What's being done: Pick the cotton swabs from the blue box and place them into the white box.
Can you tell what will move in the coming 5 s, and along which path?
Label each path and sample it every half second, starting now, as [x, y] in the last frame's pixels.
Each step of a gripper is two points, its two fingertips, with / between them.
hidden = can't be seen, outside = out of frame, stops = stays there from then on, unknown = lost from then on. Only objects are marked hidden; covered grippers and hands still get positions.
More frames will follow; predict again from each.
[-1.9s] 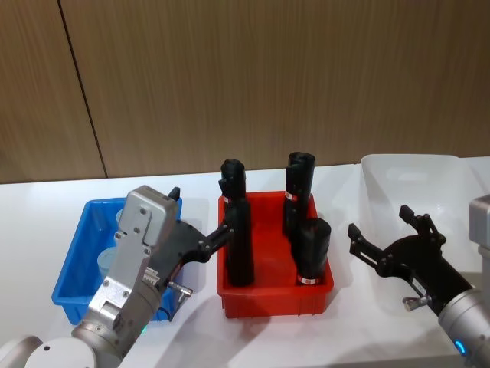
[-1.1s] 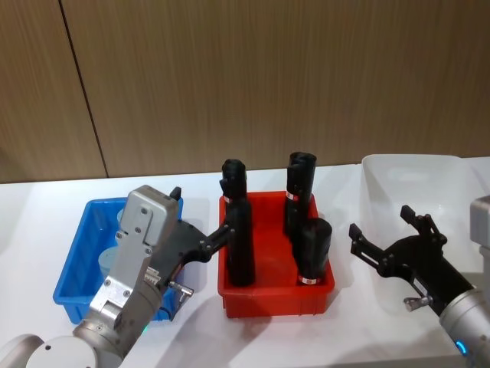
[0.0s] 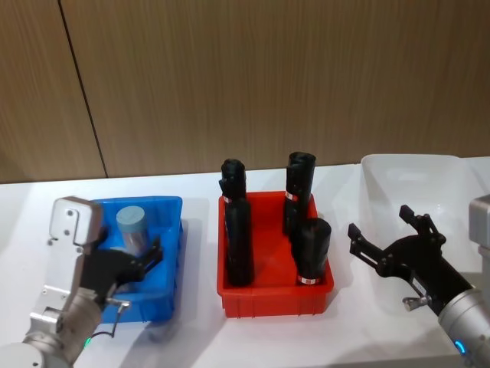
cotton swab jar with blue lid: [117, 269] [117, 269] [117, 269] [117, 269] [118, 269] [121, 264] [131, 247] [154, 226] [184, 228] [219, 248] [239, 266]
robot's left gripper: [106, 235]/[155, 245] [83, 254]/[131, 260] [80, 258]/[127, 262] [85, 261]/[130, 265] [94, 263]/[133, 267] [104, 260]/[132, 263] [114, 234]/[143, 240] [137, 209]/[166, 220] [169, 209]/[195, 226] [205, 225]/[227, 247] [231, 243]/[248, 269]

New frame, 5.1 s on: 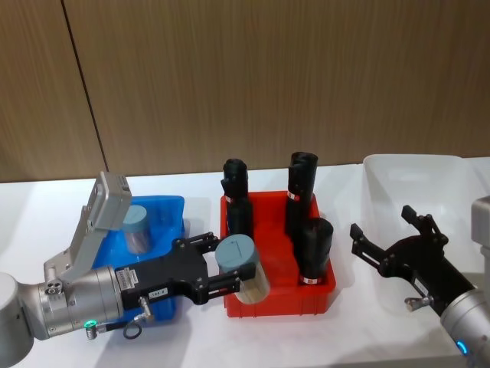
cotton swab jar with blue lid: [243, 269] [245, 273] [246, 274] [246, 274] [247, 274] [248, 274] [247, 274] [245, 275] [244, 276] [242, 277] [238, 278]
robot's right gripper: [352, 226]/[401, 209] [351, 227]/[400, 209] [339, 234]/[385, 211] [319, 255]/[357, 224] [294, 283]/[323, 244] [273, 301]/[300, 259] [254, 311]/[279, 267] [239, 309]/[264, 265] [229, 307]/[254, 264] [226, 301]/[246, 266] [225, 297]/[243, 266]

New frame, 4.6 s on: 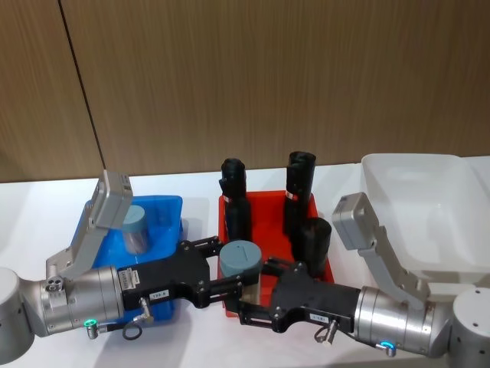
cotton swab jar with blue lid: [241, 278] [237, 278] [234, 279] [234, 281] [239, 284] [255, 284] [283, 281] [326, 271] [380, 250] [422, 210] [418, 225]
robot's right gripper: [225, 300]/[245, 266] [225, 296]/[243, 265] [225, 295]/[242, 265] [222, 295]/[240, 265] [226, 293]/[244, 264] [245, 291]/[263, 264] [272, 288]/[291, 263] [313, 277]/[333, 254] [367, 254]/[391, 234] [410, 210]/[438, 195] [420, 187]/[448, 177]

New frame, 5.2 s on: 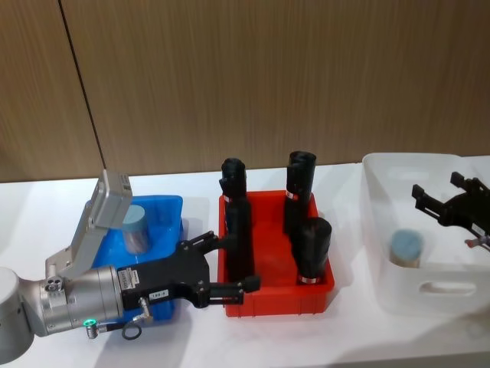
robot's left gripper: [235, 243]/[257, 283] [235, 243]/[257, 283] [235, 243]/[257, 283] [232, 237]/[259, 275] [224, 228]/[258, 263] [215, 219]/[253, 251] [201, 209]/[244, 237] [184, 199]/[232, 223] [177, 196]/[227, 218] stops
robot's right gripper: [416, 187]/[451, 175] [412, 187]/[454, 174] [411, 186]/[453, 172] [388, 201]/[431, 186] [363, 218]/[410, 201] [352, 226]/[401, 208] [352, 226]/[401, 209] [352, 226]/[401, 209] [352, 227]/[401, 209] [349, 229]/[397, 211] [332, 246]/[375, 225]

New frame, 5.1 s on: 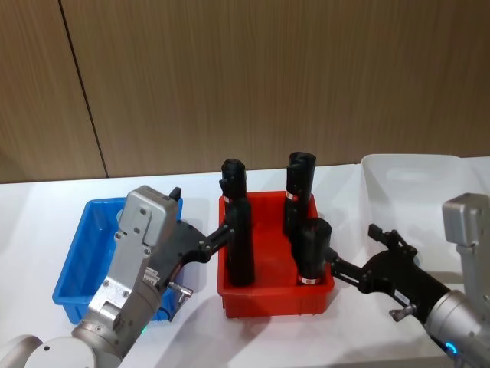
black roll of garbage bags: [312, 252] [312, 252] [312, 252] [311, 252] [318, 239] [338, 207] [357, 175] [382, 169] [411, 182] [425, 197] [418, 218]
robot's right gripper: [328, 250]/[370, 228] [314, 253]/[352, 231] [298, 249]/[334, 227] [289, 241]/[320, 223] [290, 233]/[309, 221] [293, 205]/[314, 193] [331, 149]/[355, 138] [388, 117]/[414, 108] [413, 132]/[438, 125] [413, 148]/[448, 139] [412, 148]/[456, 137]

